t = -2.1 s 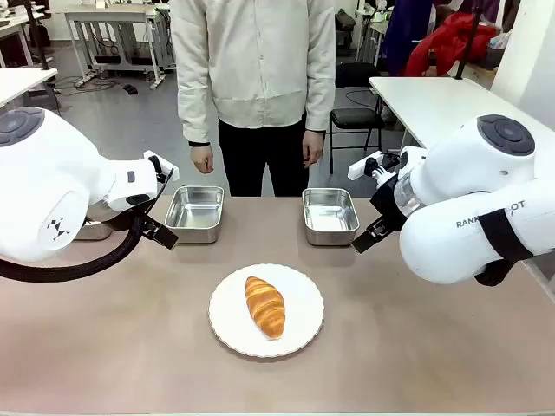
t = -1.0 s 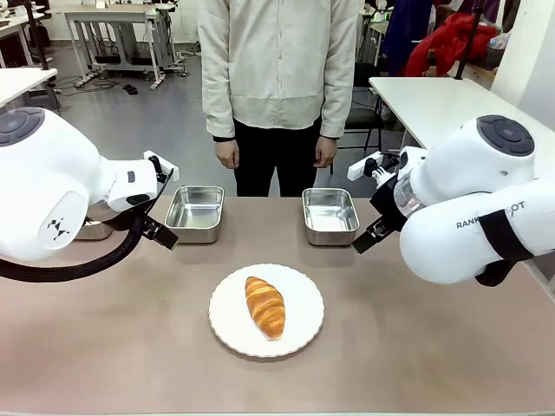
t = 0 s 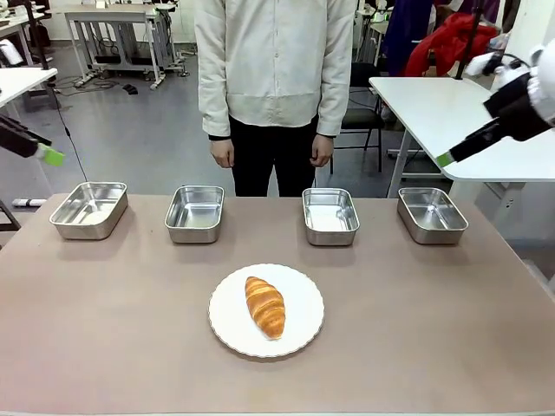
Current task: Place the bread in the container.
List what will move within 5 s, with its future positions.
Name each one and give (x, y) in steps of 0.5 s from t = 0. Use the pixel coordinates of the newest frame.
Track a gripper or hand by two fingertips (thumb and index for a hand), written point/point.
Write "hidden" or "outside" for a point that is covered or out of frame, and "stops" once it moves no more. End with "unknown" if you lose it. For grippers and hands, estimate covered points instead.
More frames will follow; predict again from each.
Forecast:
robot's left gripper: (65, 165)/(55, 150) (44, 169)/(39, 153) (29, 156)/(27, 142) outside outside outside stops
robot's right gripper: (463, 148)/(439, 162) (471, 147)/(451, 162) (492, 124)/(471, 138) (536, 94)/(517, 102) (549, 94)/(531, 100) stops

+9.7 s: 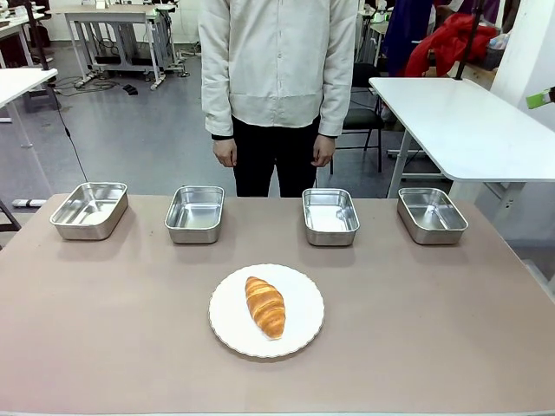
hand on the left: (235, 164)/(231, 166) (235, 164)/(231, 166) (235, 164)/(231, 166) (237, 160)/(233, 162) (238, 156)/(235, 159) (258, 160)/(254, 164) (260, 159)/(257, 162) (242, 159)/(238, 161) (219, 167)/(215, 171) (221, 165)/(217, 168) (224, 166)/(220, 169)
hand on the right: (315, 160)/(313, 165) (315, 160)/(313, 165) (315, 160)/(313, 165) (318, 169)/(321, 176) (322, 177)/(329, 187) (323, 173)/(328, 188) (323, 174)/(328, 188) (322, 174)/(328, 188) (317, 173)/(328, 188) (317, 172)/(328, 188) outside
robot's right gripper: (550, 96)/(531, 101) (550, 96)/(531, 101) (550, 96)/(531, 101) (550, 96)/(531, 101) (550, 96)/(531, 101) (550, 96)/(531, 101) (550, 96)/(531, 101) (549, 94)/(530, 100) (495, 73)/(468, 83) (384, 140)/(343, 151) (332, 231)/(284, 240)

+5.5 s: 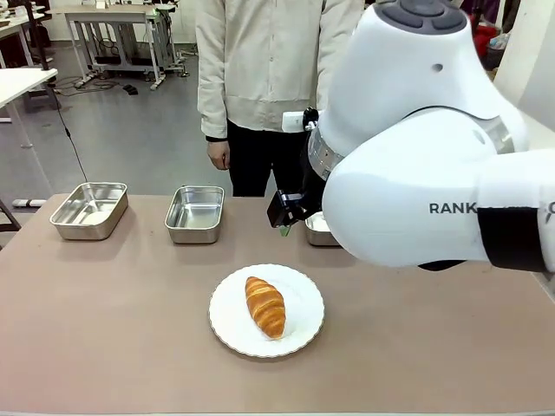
golden croissant: (265, 307) (265, 307) (265, 307) (265, 307) (265, 307) (265, 307) (267, 307) (268, 308) (272, 290) (296, 216) (315, 192)
robot's right gripper: (333, 223)/(284, 231) (325, 234)/(277, 242) (293, 275)/(248, 285) (281, 289)/(237, 301) (286, 294)/(245, 308) (284, 302)/(245, 317) (276, 305)/(253, 313) (274, 304)/(254, 312) (275, 296)/(254, 303) (303, 213)/(282, 216) (327, 182)/(308, 183)

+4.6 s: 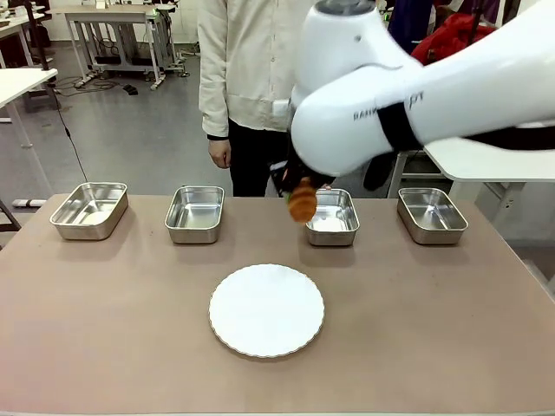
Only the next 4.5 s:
golden croissant: (302, 198) (318, 190) (329, 194) (333, 199) (328, 218) stops
hand on the right: (317, 172)/(329, 188) (317, 172)/(329, 188) (316, 171)/(329, 188) (316, 170)/(329, 188) (316, 170)/(328, 188) (316, 170)/(328, 188) (316, 170)/(328, 188) (311, 170)/(318, 182) (317, 165)/(320, 171) (315, 164)/(315, 169)
robot's right gripper: (309, 199)/(288, 202) (329, 184)/(310, 184) (339, 201)/(322, 201) (343, 200)/(319, 202) (350, 191)/(315, 194) (349, 192)/(315, 195) (349, 192)/(315, 195) (359, 180)/(323, 182) (393, 198)/(354, 202) (402, 214)/(363, 219)

